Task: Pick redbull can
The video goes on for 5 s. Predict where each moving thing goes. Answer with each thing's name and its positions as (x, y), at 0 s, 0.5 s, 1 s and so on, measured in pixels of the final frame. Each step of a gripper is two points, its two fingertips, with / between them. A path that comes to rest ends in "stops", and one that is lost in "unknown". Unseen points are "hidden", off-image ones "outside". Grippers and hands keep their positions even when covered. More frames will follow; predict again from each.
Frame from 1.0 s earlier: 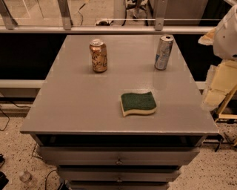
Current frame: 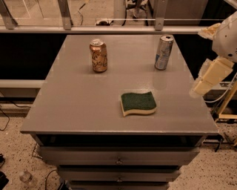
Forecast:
robot gripper: (193, 94)/(200, 33) (184, 85)/(200, 28) (180, 82)/(199, 28) (176, 80)/(197, 30) (171, 73)/(196, 34) (167, 68)/(193, 37) (163, 67)/(188, 39) (158, 65)/(183, 41) (156, 64)/(179, 42) (155, 58)/(171, 43) (156, 53)/(167, 46)

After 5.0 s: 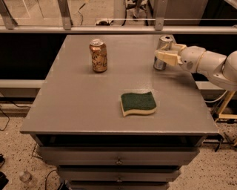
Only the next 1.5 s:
silver and blue Red Bull can: (163, 53) (162, 54) (161, 49) (161, 42)
robot gripper: (156, 53)/(167, 46) (155, 54)/(166, 46) (154, 50)/(165, 42) (154, 43)/(165, 36)

